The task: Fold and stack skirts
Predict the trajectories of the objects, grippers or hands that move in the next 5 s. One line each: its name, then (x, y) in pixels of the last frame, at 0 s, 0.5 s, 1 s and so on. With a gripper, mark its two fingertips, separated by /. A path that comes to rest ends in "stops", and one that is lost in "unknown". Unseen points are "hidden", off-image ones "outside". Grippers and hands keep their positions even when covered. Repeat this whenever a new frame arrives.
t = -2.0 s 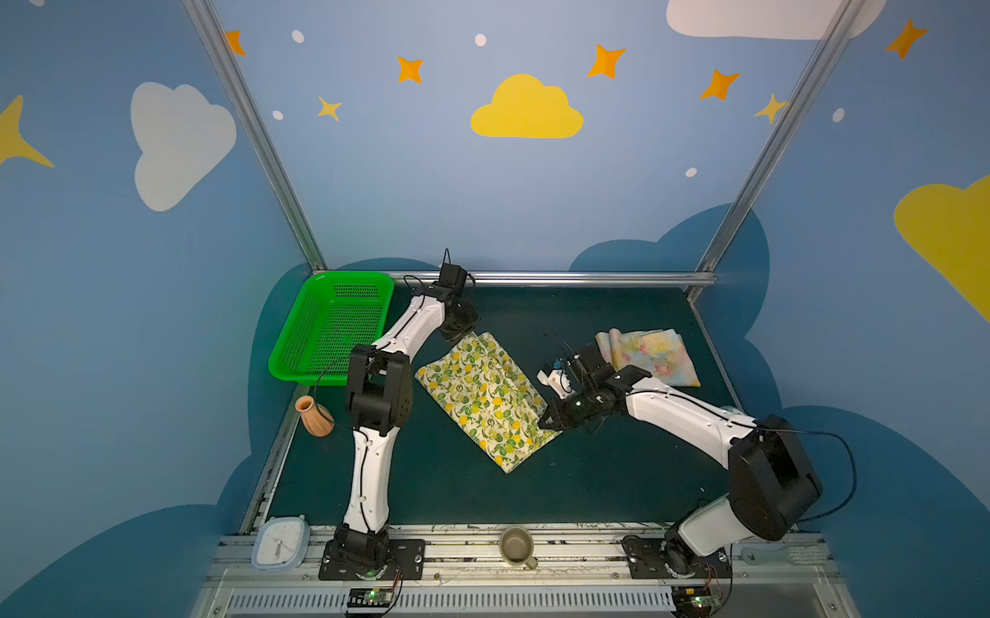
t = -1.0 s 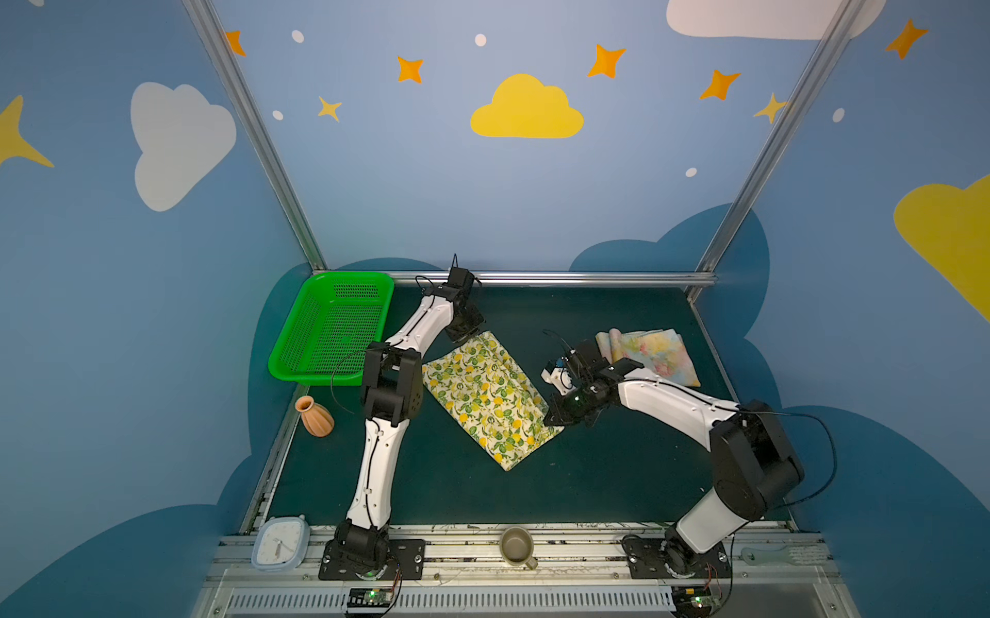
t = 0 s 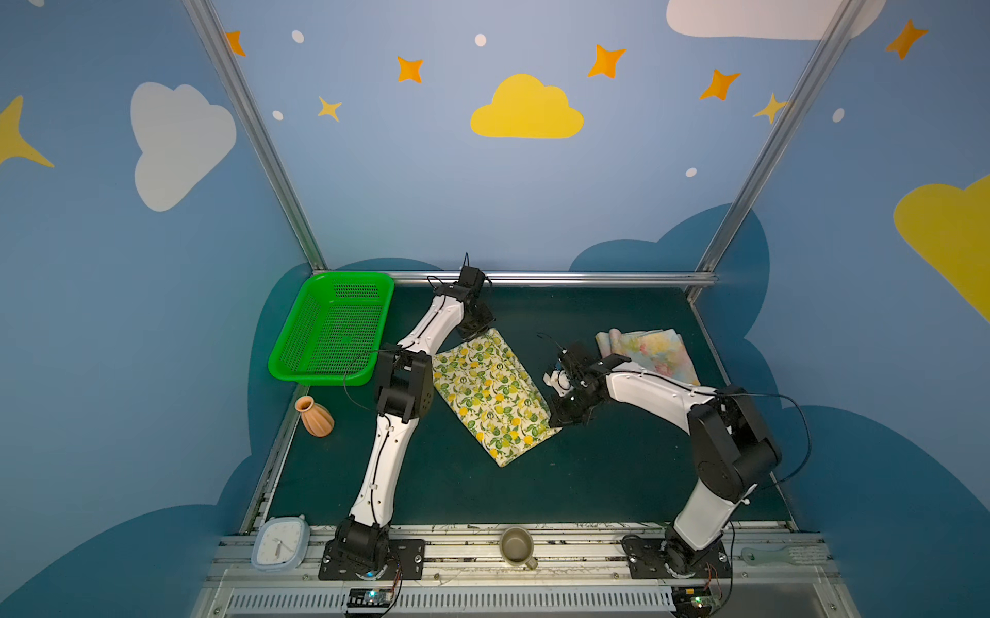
robot's left gripper: (483, 330)/(483, 330) (486, 329)/(486, 329) (490, 326)/(490, 326) (495, 323)/(495, 323) (503, 317)/(504, 316) (503, 315)/(504, 313) (496, 331)/(502, 325) (485, 347)/(492, 340) (488, 345)/(495, 338) (488, 348)/(496, 341) (484, 356)/(491, 349)
robot's right gripper: (551, 427)/(551, 427) (552, 428)/(552, 428) (553, 429)/(553, 429) (553, 430)/(553, 430) (554, 429)/(554, 429) (559, 437)/(559, 437) (560, 428)/(560, 428) (562, 422)/(562, 422) (567, 429)/(567, 429) (566, 430)/(576, 429) (543, 431)/(543, 431)

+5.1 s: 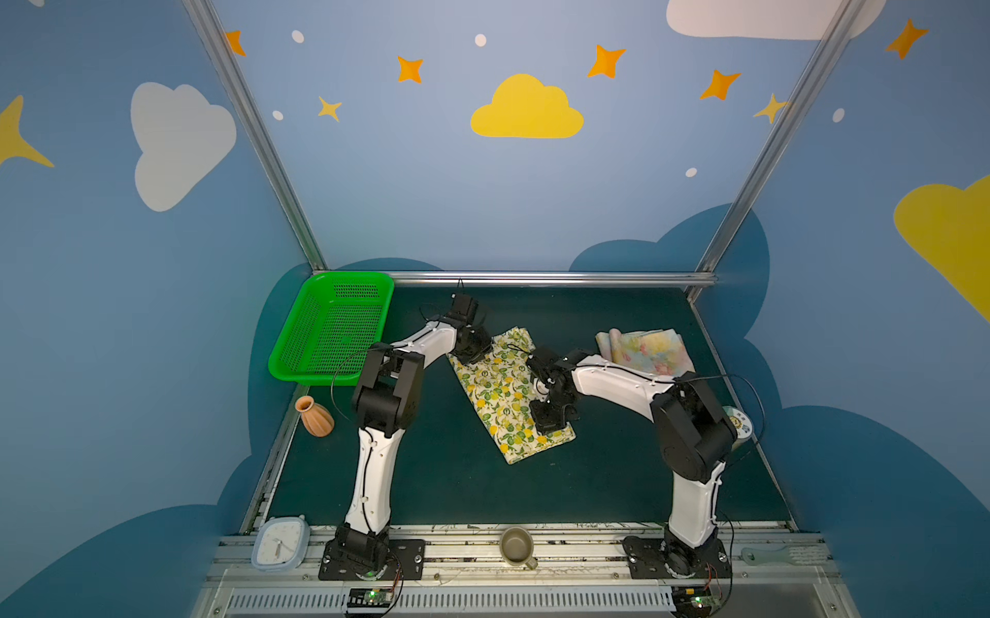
robot's left gripper: (484, 356)/(490, 350) (475, 371)/(482, 363) (472, 397)/(478, 389) (464, 408)/(477, 394) (449, 376)/(461, 363) (457, 369)/(460, 367) (460, 366)/(460, 366) (462, 356)/(462, 356) (464, 345)/(464, 345) (462, 350)/(466, 346) (461, 358)/(469, 349)
robot's right gripper: (543, 433)/(543, 433) (548, 421)/(548, 421) (557, 405)/(557, 405) (563, 399)/(571, 398) (584, 397)/(594, 399) (583, 399)/(589, 400) (584, 397)/(585, 397) (587, 394)/(587, 394) (589, 394)/(589, 394) (590, 397)/(590, 397) (588, 398)/(596, 399)

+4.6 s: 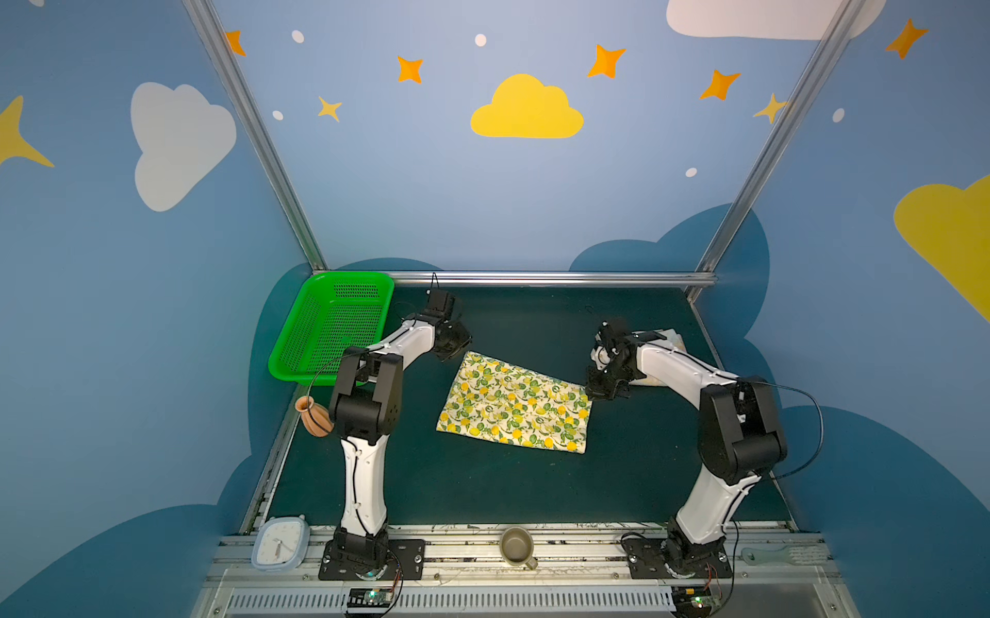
robot's left gripper: (461, 350)/(469, 342) (464, 357)/(472, 349) (480, 381)/(487, 374) (470, 383)/(475, 375) (469, 386)/(477, 379) (527, 370)/(538, 366) (547, 398)/(558, 395) stops
robot's right gripper: (590, 398)/(590, 398) (584, 399)/(591, 399) (580, 405)/(581, 405) (575, 397)/(575, 397) (570, 387)/(572, 387) (587, 399)/(597, 403) (578, 401)/(588, 408) (577, 405)/(586, 413) (566, 404)/(573, 411) stops

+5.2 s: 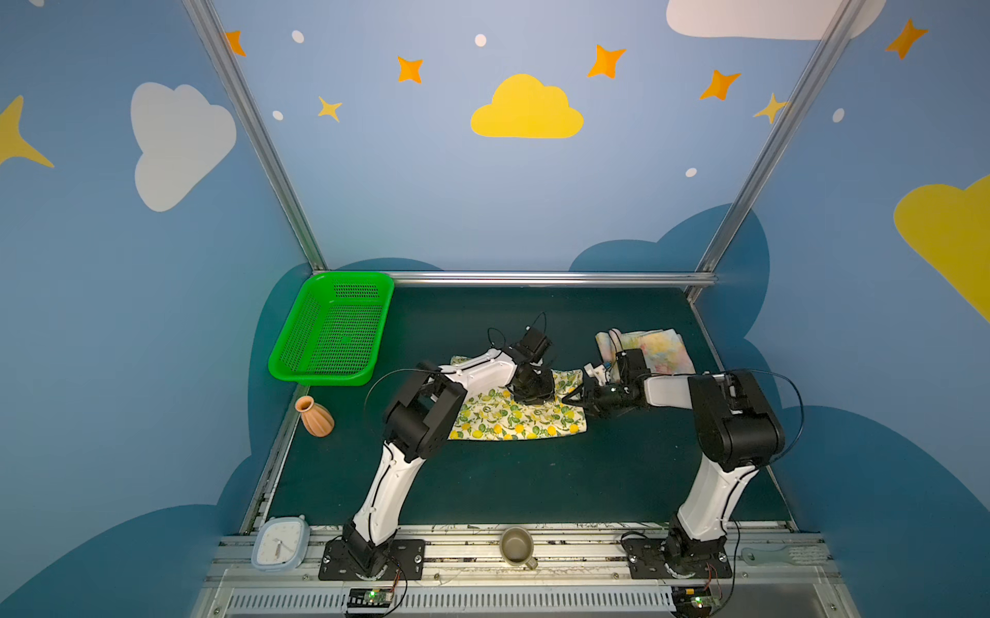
lemon print skirt: (510, 402) (510, 402) (524, 403) (531, 406) (531, 407) (531, 409) (531, 409) (540, 405) (550, 405) stops
robot's left gripper: (544, 402)/(553, 398) (543, 401)/(552, 397) (501, 392)/(509, 386) (498, 411)/(505, 405) (515, 412)/(521, 406) (521, 411)/(527, 404) (494, 415)/(501, 408) (512, 419)/(518, 413) (531, 418)/(537, 412) stops
robot's right gripper: (563, 402)/(568, 408) (563, 405)/(564, 405) (575, 388)/(576, 388) (577, 387)/(578, 387) (568, 386)/(568, 386) (554, 385)/(554, 385) (555, 385)/(556, 385) (559, 371)/(560, 371) (557, 382)/(558, 382) (549, 395)/(549, 395) (548, 397)/(548, 397)

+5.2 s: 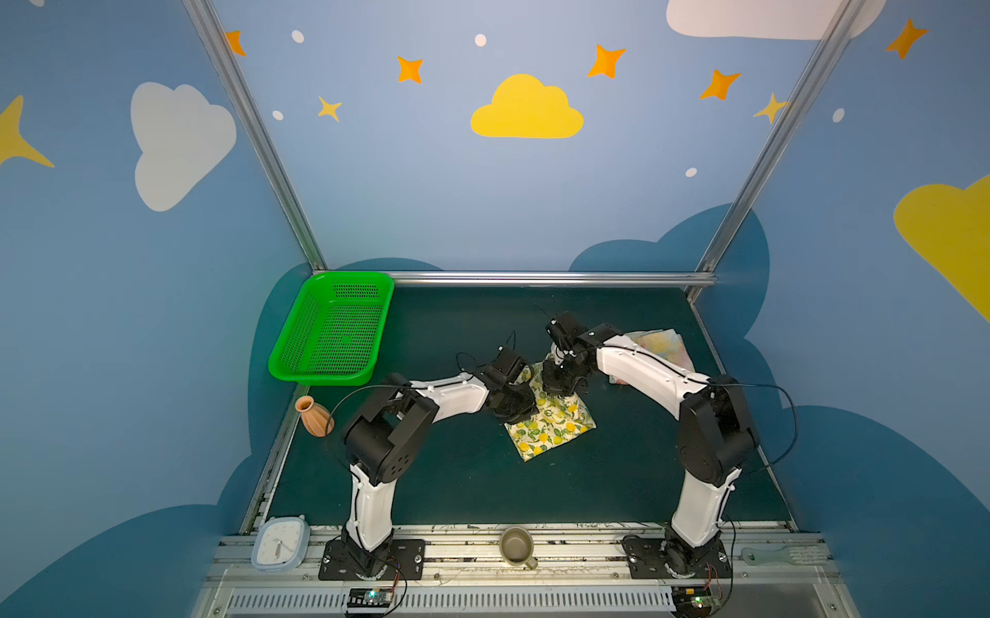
robot's left gripper: (531, 417)/(538, 412) (534, 418)/(541, 413) (536, 417)/(542, 412) (518, 422)/(524, 417) (505, 421)/(512, 416) (507, 420)/(513, 415) (504, 421)/(510, 416) (493, 421)/(499, 416) (490, 423)/(496, 418) (492, 411)/(498, 405) (517, 381)/(523, 375)
robot's right gripper: (548, 394)/(549, 394) (548, 387)/(549, 387) (536, 396)/(537, 397) (532, 397)/(533, 397) (531, 397)/(531, 398) (521, 398)/(521, 399) (516, 406)/(517, 406) (507, 408)/(521, 409) (502, 407)/(517, 409) (504, 394)/(521, 398) (544, 406)/(547, 407)

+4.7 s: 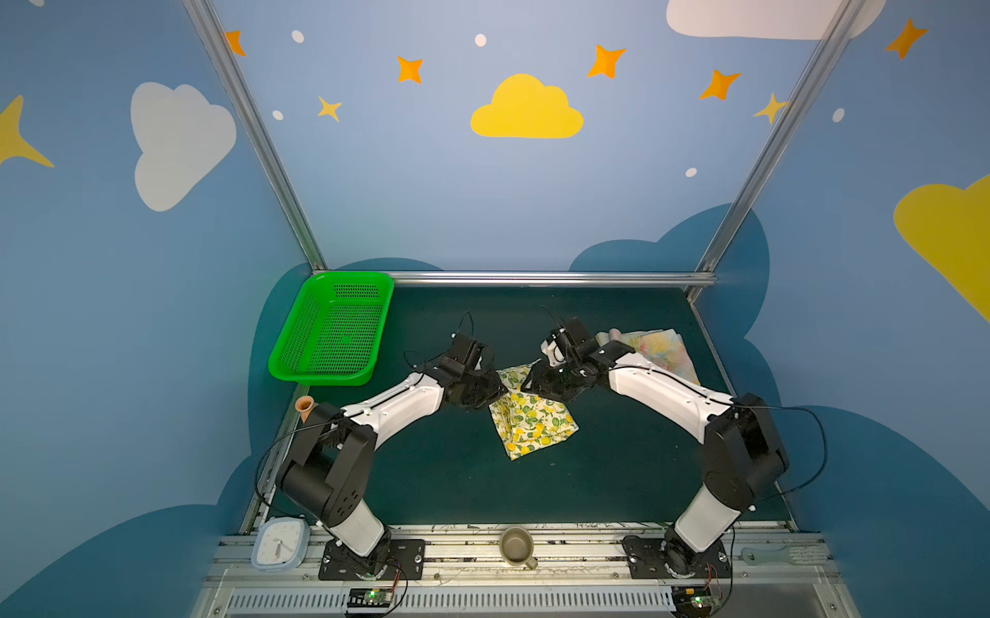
robot's left gripper: (501, 397)/(507, 391) (519, 385)/(525, 380) (511, 393)/(517, 388) (518, 372)/(523, 368) (515, 405)/(521, 399) (512, 428)/(517, 423) (502, 405)/(507, 401) (495, 388)/(501, 384) (490, 414)/(496, 409) (487, 413)/(493, 409) (481, 442)/(487, 437)
robot's right gripper: (522, 389)/(538, 394) (547, 415)/(547, 415) (547, 425)/(547, 425) (528, 429)/(528, 429) (542, 380)/(542, 380) (545, 399)/(545, 399) (536, 421)/(536, 421) (520, 410)/(520, 410) (532, 396)/(532, 396) stops

